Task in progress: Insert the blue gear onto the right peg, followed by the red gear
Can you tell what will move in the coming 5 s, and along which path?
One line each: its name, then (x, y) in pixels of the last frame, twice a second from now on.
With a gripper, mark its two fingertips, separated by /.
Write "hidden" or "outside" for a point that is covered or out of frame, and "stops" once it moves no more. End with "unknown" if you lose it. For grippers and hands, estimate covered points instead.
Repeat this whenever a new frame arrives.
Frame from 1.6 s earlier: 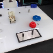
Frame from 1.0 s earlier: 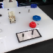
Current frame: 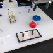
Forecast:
blue gear: (37, 18) (37, 18) (37, 18) (37, 18) (38, 17) (40, 16) (42, 15) (41, 18) (39, 22) (37, 26) (35, 29)
robot gripper: (35, 10)/(47, 9) (34, 15)/(45, 14) (32, 20)/(43, 18) (33, 20)/(42, 18) (34, 19)/(43, 18) (36, 18)/(45, 16) (37, 17)/(47, 15) (36, 20)/(46, 18) (34, 25)/(45, 23) (32, 29)/(43, 27) (29, 32)/(41, 30)

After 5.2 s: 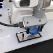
blue gear: (34, 30) (34, 30) (34, 30) (34, 31) (33, 33) (33, 34) stops
robot gripper: (28, 33)/(40, 31) (29, 33)/(40, 30) (28, 33)/(40, 31) (28, 34)/(39, 32) (28, 36)/(39, 34) (27, 35)/(40, 32) (27, 29)/(42, 26) (27, 26)/(41, 23) (26, 26)/(39, 24) (26, 28)/(39, 25) (26, 28)/(39, 26)

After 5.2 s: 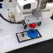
red gear: (33, 25) (33, 25) (35, 22) (36, 21) (37, 23) (37, 26) (36, 29) (36, 30) (35, 29) (34, 30) (34, 32)
robot gripper: (26, 28)/(39, 26) (29, 28)/(36, 26) (31, 25)/(39, 24) (33, 24)/(40, 22) (33, 26)/(42, 24) (33, 29)/(42, 27) (32, 32)/(41, 30) (32, 33)/(40, 31) (31, 33)/(39, 31) (31, 33)/(39, 31) (30, 35)/(38, 33)

